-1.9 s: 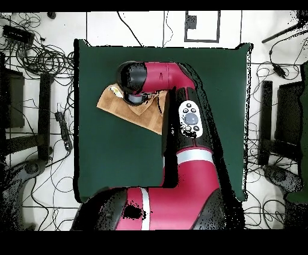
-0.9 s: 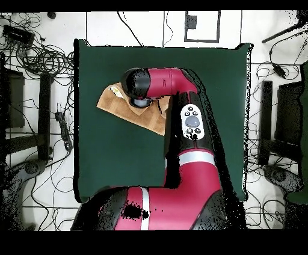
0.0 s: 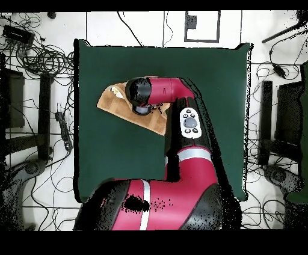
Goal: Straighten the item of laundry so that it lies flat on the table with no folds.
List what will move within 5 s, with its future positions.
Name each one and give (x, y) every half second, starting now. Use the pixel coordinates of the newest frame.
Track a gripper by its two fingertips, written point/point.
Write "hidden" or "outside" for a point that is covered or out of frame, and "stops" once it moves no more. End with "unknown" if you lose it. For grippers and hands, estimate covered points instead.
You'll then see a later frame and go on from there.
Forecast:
gripper: (145, 106)/(153, 107) (148, 106)/(148, 106) (148, 106)/(148, 106) (148, 105)/(148, 105) (148, 103)/(148, 103) (149, 100)/(149, 100) (151, 98)/(151, 98) (151, 97)/(151, 97) (152, 91)/(152, 91) (153, 80)/(153, 80) (153, 76)/(153, 76)

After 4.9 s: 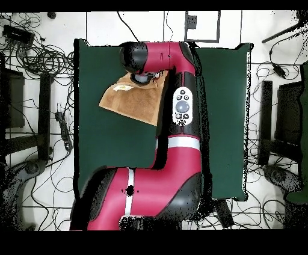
gripper: (153, 76)/(153, 76) (152, 77)/(152, 77) (153, 80)/(153, 80) (156, 76)/(156, 76) (152, 75)/(152, 75) (141, 74)/(141, 74) (131, 72)/(131, 72) (128, 70)/(128, 70) (134, 69)/(134, 69) (137, 66)/(146, 69) (146, 65)/(155, 68)

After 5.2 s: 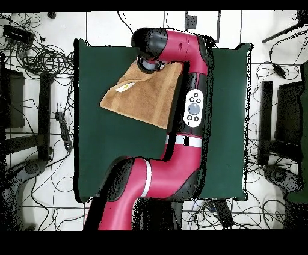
gripper: (148, 65)/(157, 69) (157, 63)/(165, 66) (156, 44)/(166, 47) (155, 38)/(164, 39) (156, 38)/(165, 40) (154, 48)/(163, 50) (154, 52)/(164, 54) (154, 53)/(163, 55) (153, 58)/(162, 61) (153, 58)/(162, 61) (151, 61)/(160, 64)

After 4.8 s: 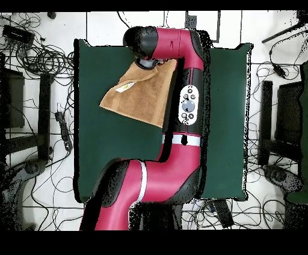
gripper: (152, 59)/(161, 62) (147, 69)/(156, 72) (146, 72)/(154, 74) (148, 74)/(157, 77) (146, 77)/(155, 80) (145, 76)/(154, 79) (148, 77)/(148, 77) (148, 76)/(148, 76) (147, 75)/(147, 75) (140, 71)/(140, 71) (134, 67)/(134, 67)

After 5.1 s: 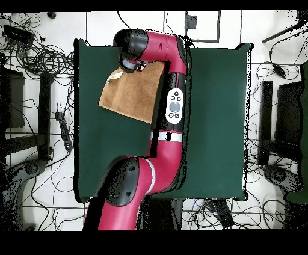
brown towel: (144, 90) (144, 89) (145, 89) (145, 86) (145, 85) (145, 83) stops
gripper: (134, 66)/(134, 66) (136, 63)/(136, 63) (136, 58)/(136, 58) (138, 55)/(138, 55) (138, 54)/(138, 54) (128, 44)/(128, 44) (117, 19)/(125, 27) (120, 15)/(128, 24) (129, 23)/(137, 31) (131, 32)/(140, 38) (143, 39)/(153, 43)

